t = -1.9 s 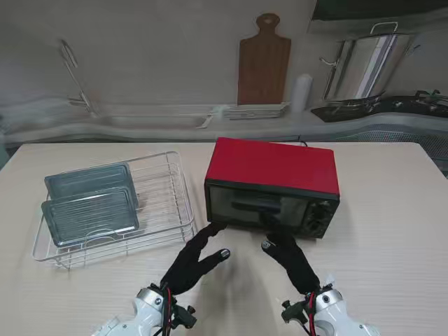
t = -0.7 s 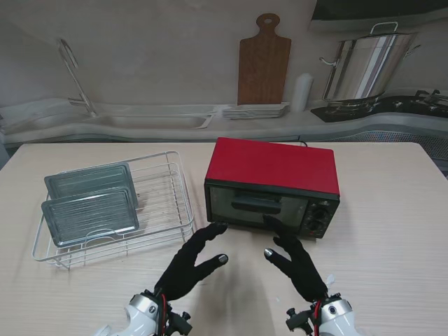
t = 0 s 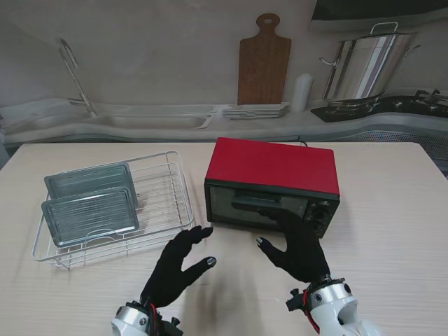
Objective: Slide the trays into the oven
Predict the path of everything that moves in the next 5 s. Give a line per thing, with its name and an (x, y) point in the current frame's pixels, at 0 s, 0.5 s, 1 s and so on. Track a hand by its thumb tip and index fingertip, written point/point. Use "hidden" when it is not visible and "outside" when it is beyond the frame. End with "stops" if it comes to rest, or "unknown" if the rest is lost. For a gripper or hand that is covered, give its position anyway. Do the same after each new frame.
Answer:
glass oven door: (257, 208) (257, 208) (257, 208) (257, 208) (257, 208) (257, 210) (256, 217) (255, 225) (255, 234) (254, 241) (254, 246)
left robot hand: (214, 261)/(212, 229) (211, 261)/(209, 228) (211, 261)/(209, 228) (211, 261)/(209, 228) (210, 261)/(208, 228) (208, 261)/(206, 228) (205, 261)/(201, 228) stops
right robot hand: (258, 241)/(259, 211) (251, 232)/(252, 204) (252, 233)/(255, 204) (253, 232)/(257, 203) (253, 232)/(257, 203) (253, 237)/(257, 208) (254, 248)/(256, 219) (255, 265)/(257, 235) (256, 282)/(257, 250) (256, 294)/(256, 262) (256, 303)/(255, 271)

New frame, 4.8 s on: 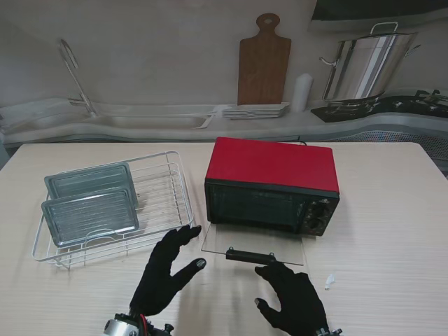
left robot hand: (204, 262)/(201, 228) (205, 262)/(201, 228) (205, 262)/(201, 228) (208, 260)/(204, 226) (216, 255)/(212, 223) (221, 252)/(216, 220) (215, 249)/(208, 216) (168, 233)/(158, 201) (115, 215)/(105, 188) (79, 210)/(69, 185) (72, 204)/(63, 183)
right robot hand: (256, 301)/(255, 269) (257, 306)/(255, 274) (257, 311)/(255, 280) (258, 292)/(257, 260) (257, 258)/(256, 227) (258, 246)/(257, 213) (259, 243)/(257, 209) (259, 242)/(257, 207) stops

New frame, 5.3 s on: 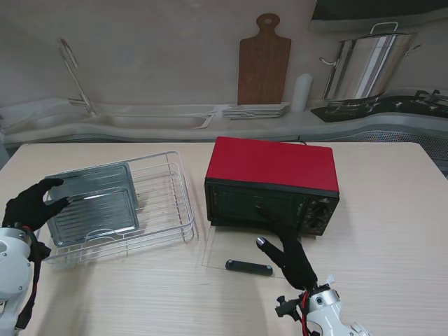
ribbed metal tray: (91, 216) (91, 216) (91, 218) (92, 217) (90, 211) (96, 209) (134, 227) (176, 242) (195, 243) (205, 243) (215, 241)
left robot hand: (71, 200)/(63, 181) (74, 204)/(68, 188) (67, 212)/(66, 197) (65, 210)/(69, 200) (63, 206)/(67, 197) (65, 206)/(69, 196) (99, 223)/(104, 214) (139, 231)/(147, 225) (160, 230)/(167, 223) (172, 228)/(178, 222) (181, 225)/(187, 218)
right robot hand: (258, 240)/(256, 208) (260, 239)/(258, 207) (260, 239)/(258, 207) (260, 238)/(259, 207) (261, 238)/(260, 207) (262, 237)/(262, 205) (266, 237)/(265, 204) (259, 243)/(260, 209) (252, 256)/(250, 219) (250, 262)/(246, 226) (247, 265)/(246, 234)

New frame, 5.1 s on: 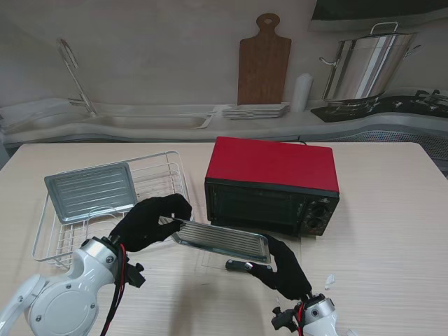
ribbed metal tray: (217, 240) (220, 243) (224, 245) (225, 247) (225, 248) (230, 251) (236, 253) (239, 249) (241, 243) (242, 241) (247, 240)
left robot hand: (183, 225)/(189, 218) (187, 225)/(195, 218) (192, 225)/(201, 218) (199, 232)/(206, 201) (190, 225)/(191, 186) (190, 236)/(189, 195) (194, 253)/(191, 212) (195, 257)/(194, 218) stops
right robot hand: (246, 266)/(246, 235) (247, 265)/(248, 240) (248, 263)/(251, 246) (249, 260)/(253, 245) (250, 258)/(254, 246) (254, 261)/(258, 249) (260, 265)/(262, 253) (263, 262)/(265, 252) (265, 257)/(267, 250) (265, 255)/(267, 250) (270, 252)/(271, 248)

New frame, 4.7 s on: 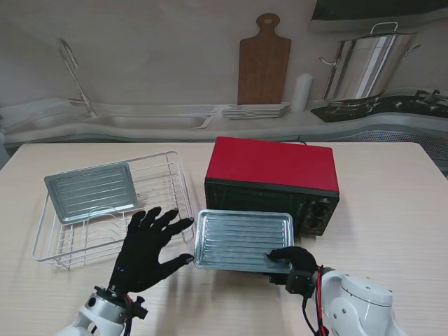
ribbed metal tray: (244, 242) (249, 239) (250, 237) (251, 235) (252, 233) (253, 230) (254, 228) (254, 227) (253, 227) (253, 224) (254, 222)
left robot hand: (193, 258)/(193, 220) (192, 256)/(192, 218) (197, 255)/(201, 218) (202, 254)/(210, 218) (208, 251)/(218, 217) stops
right robot hand: (267, 255)/(269, 250) (272, 250)/(272, 246) (272, 248)/(273, 245) (273, 246)/(273, 243) (273, 244)/(273, 242) (274, 241)/(273, 240) (275, 238)/(274, 238) (274, 237)/(273, 237) (272, 237)/(272, 237) (273, 235)/(272, 235) (274, 232)/(272, 232)

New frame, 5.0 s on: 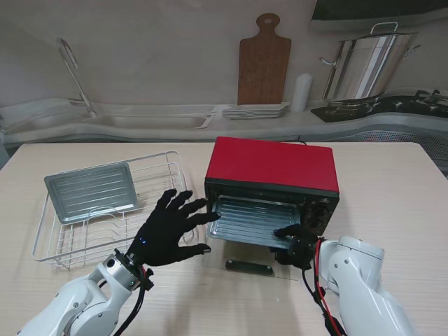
ribbed metal tray: (254, 222) (254, 220) (255, 217) (255, 216) stops
right robot hand: (274, 232)/(272, 232) (274, 230)/(272, 230) (274, 227)/(272, 229) (274, 225)/(272, 228) (275, 221)/(271, 230) (276, 222)/(273, 229) (276, 222)/(274, 228) (276, 220)/(273, 228) (277, 219)/(269, 230) (279, 217)/(268, 232) (281, 219)/(270, 233)

